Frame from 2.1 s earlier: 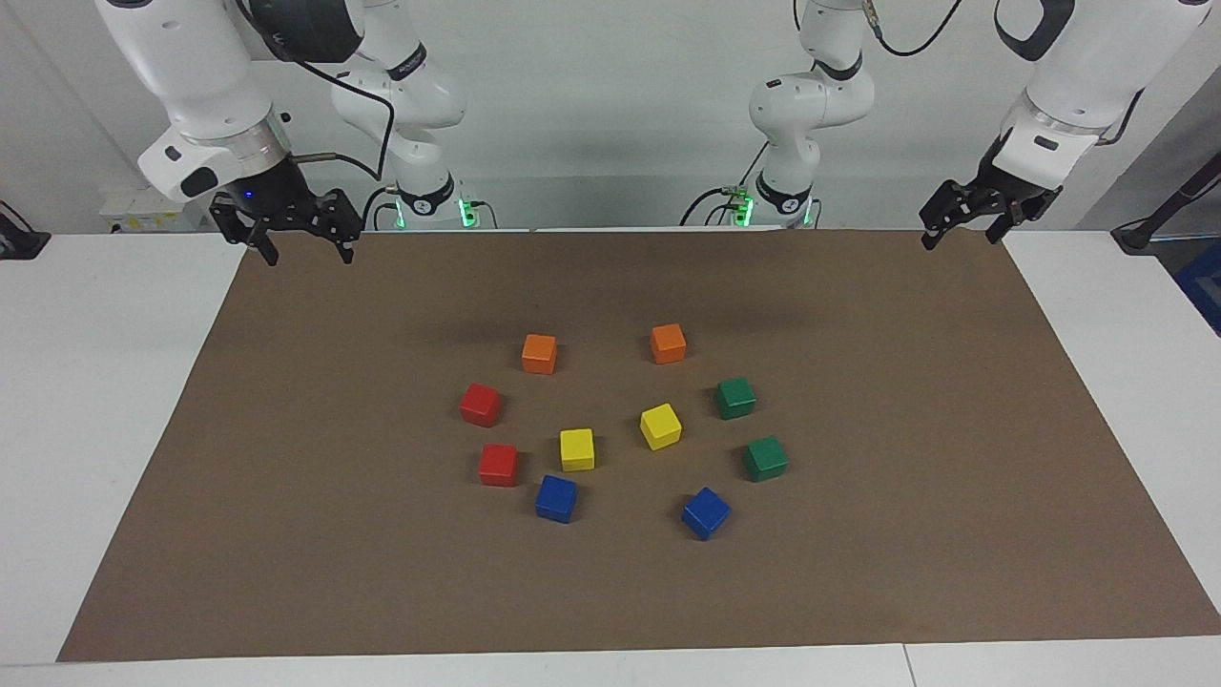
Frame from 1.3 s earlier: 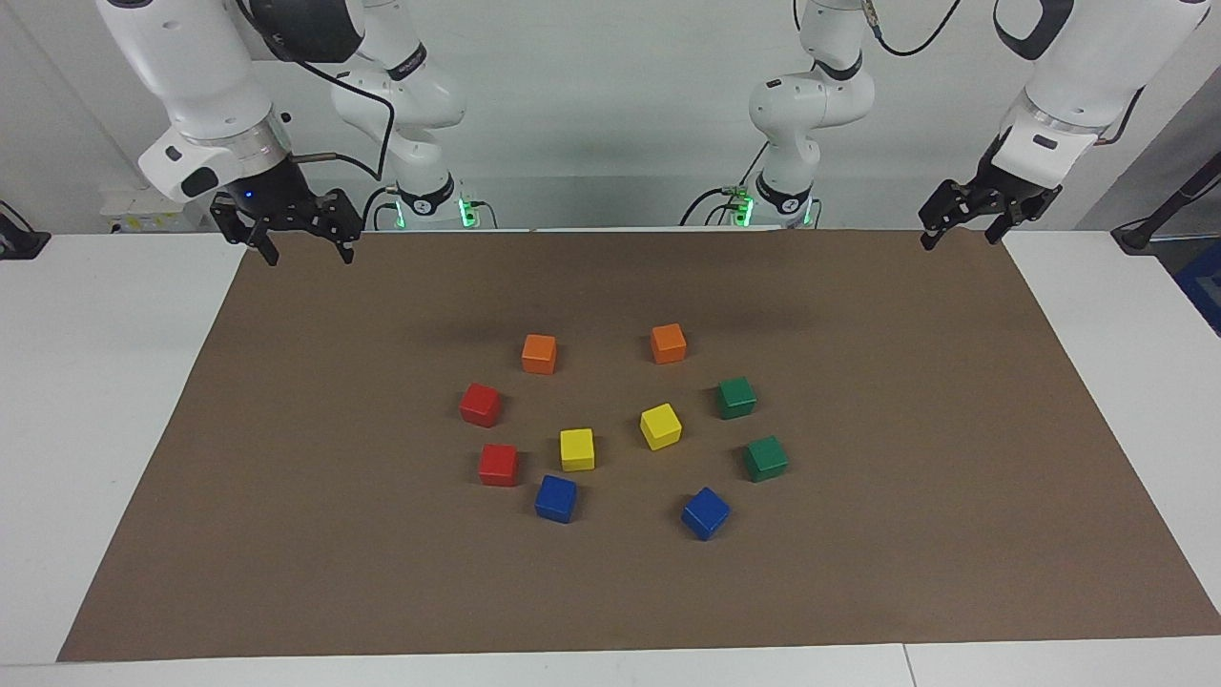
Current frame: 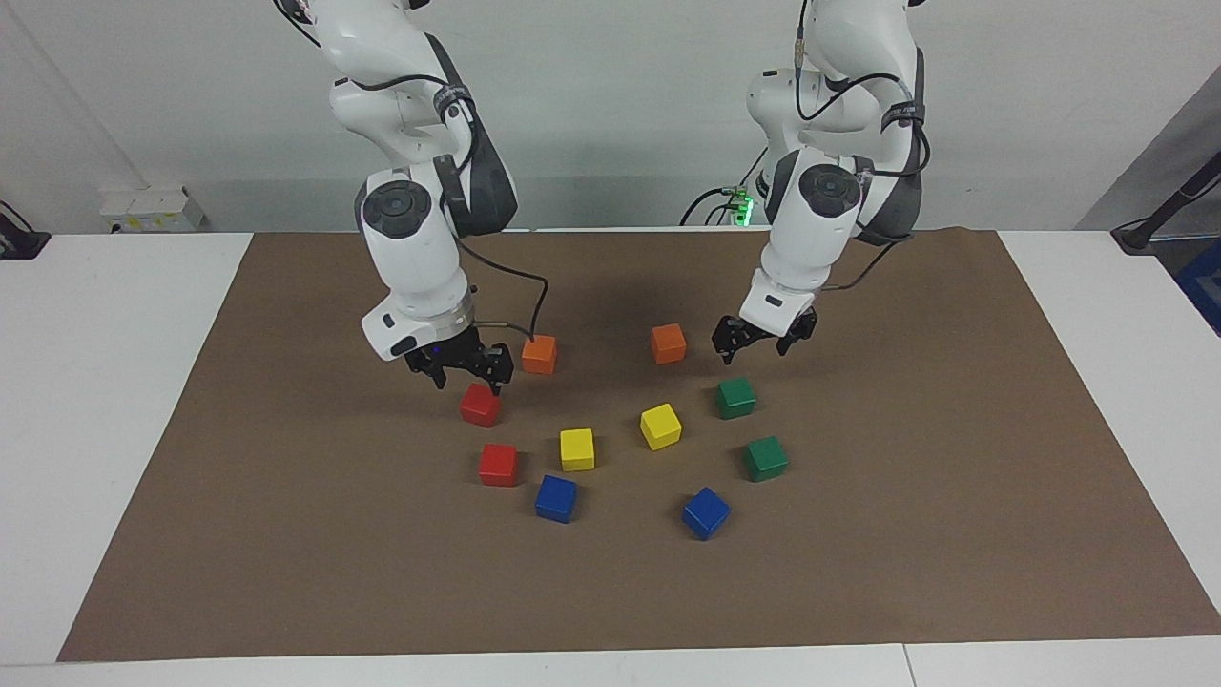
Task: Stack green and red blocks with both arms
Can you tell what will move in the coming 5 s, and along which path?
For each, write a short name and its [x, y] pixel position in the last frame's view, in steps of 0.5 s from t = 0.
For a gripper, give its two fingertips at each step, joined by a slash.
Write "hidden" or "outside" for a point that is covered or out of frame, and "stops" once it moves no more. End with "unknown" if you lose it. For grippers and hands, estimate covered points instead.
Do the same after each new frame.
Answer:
red block: [481, 405] [481, 405] [481, 405] [481, 405] [465, 409] [408, 420] [335, 431] stops
green block: [735, 397] [735, 397] [735, 397] [735, 397] [854, 393] [956, 380] stops
robot's left gripper: [729, 362]/[779, 353] [709, 399]/[757, 392] [712, 406]/[755, 402] [731, 409]/[759, 405] [845, 402]/[875, 397] [941, 382]/[969, 379] [933, 385]/[961, 383] [935, 389]/[963, 387] [934, 387]/[973, 388] [932, 386]/[985, 386] [794, 425]/[844, 412]
robot's right gripper: [444, 385]/[495, 391] [450, 397]/[498, 403] [447, 396]/[498, 403] [450, 398]/[499, 404] [461, 406]/[494, 409] [370, 428]/[403, 424] [314, 434]/[346, 430] [313, 429]/[344, 426] [313, 432]/[345, 429] [282, 401]/[339, 396] [381, 370]/[442, 380]

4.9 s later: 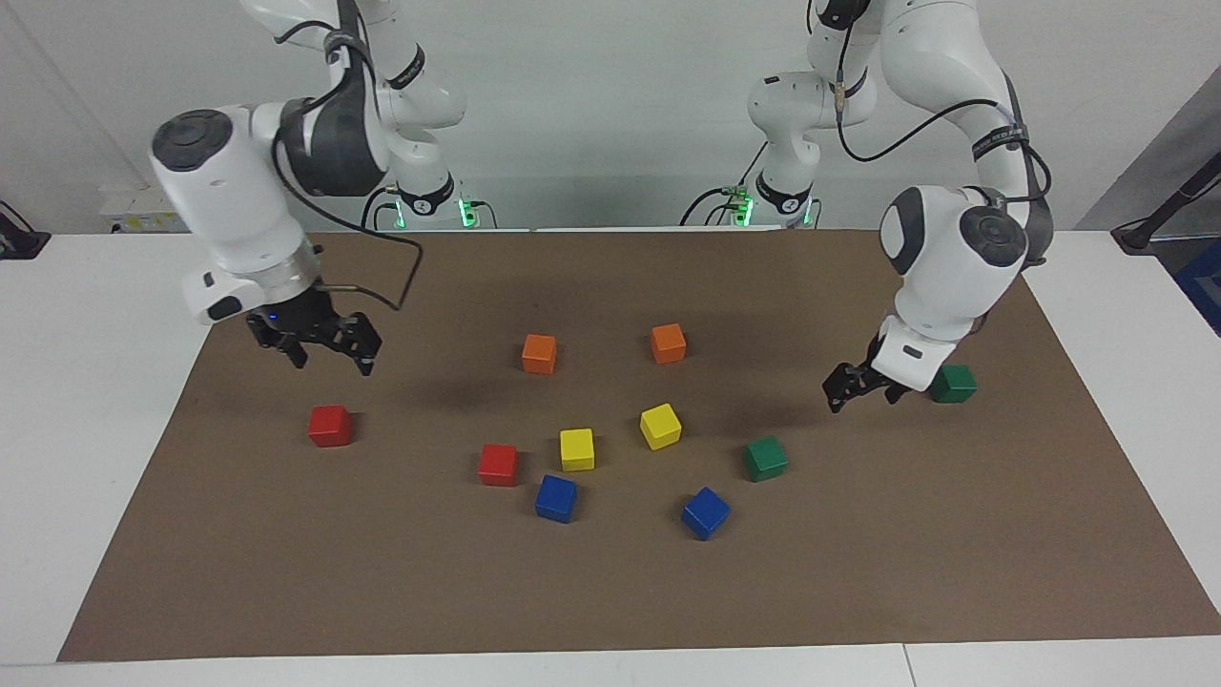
red block: [498, 464] [498, 464] [498, 464] [498, 464] [498, 464] [485, 459] [411, 437] [300, 415] [288, 420] [305, 414] [312, 412]
green block: [765, 458] [765, 458] [765, 458] [773, 458] [890, 429] [959, 398] [975, 382] [974, 375] stops
robot's left gripper: [807, 419]/[858, 408] [747, 454]/[796, 438] [740, 463]/[785, 447] [749, 460]/[775, 450] [853, 434]/[883, 425] [957, 380]/[988, 381] [952, 376]/[982, 379] [950, 370]/[980, 373] [944, 366]/[987, 371] [964, 356]/[1019, 363] [1001, 331]/[1056, 327]
robot's right gripper: [361, 366]/[422, 376] [429, 424]/[487, 436] [457, 450]/[512, 460] [463, 456]/[517, 460] [467, 457]/[520, 458] [477, 459]/[509, 459] [389, 425]/[425, 424] [277, 404]/[314, 402] [283, 412]/[318, 410] [293, 408]/[328, 407] [300, 405]/[334, 403]

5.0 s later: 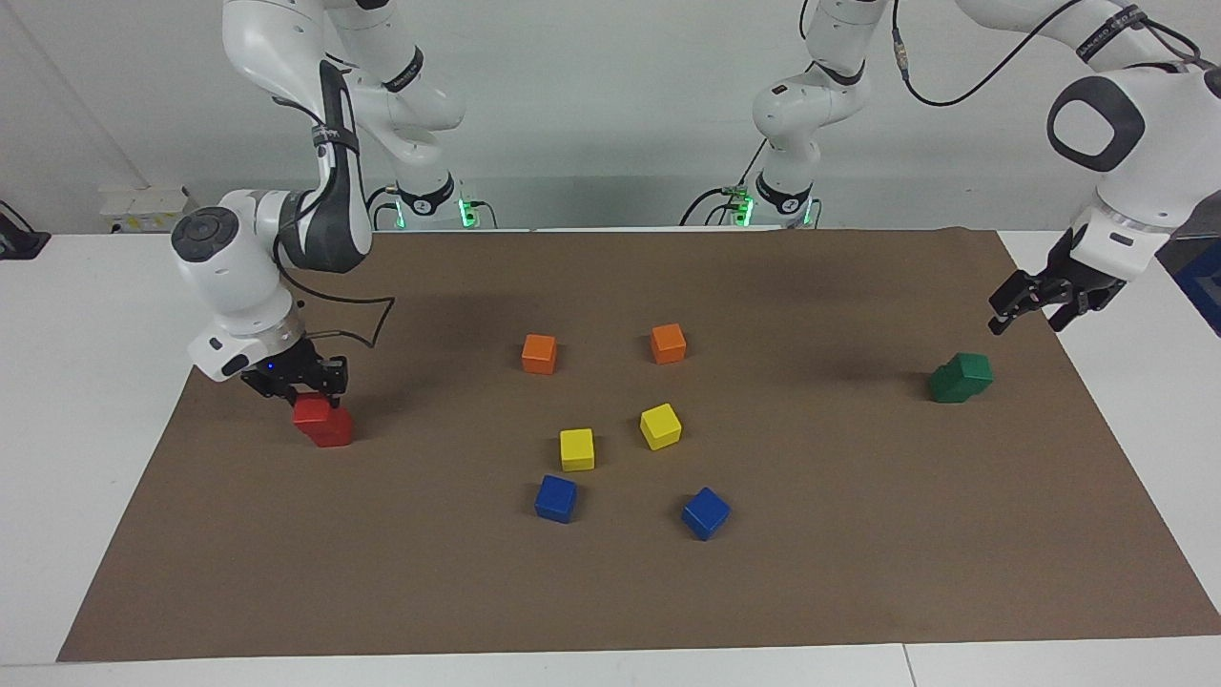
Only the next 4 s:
robot's left gripper: [1000, 329]/[1055, 325] [966, 283]/[1020, 273] [952, 253]/[1007, 245] stops
robot's right gripper: [300, 405]/[334, 403] [299, 402]/[332, 401] [300, 403]/[333, 402] [300, 404]/[334, 403] [295, 403]/[339, 401] [288, 399]/[345, 398] [282, 334]/[347, 332] [288, 262]/[358, 258] [279, 262]/[350, 258]

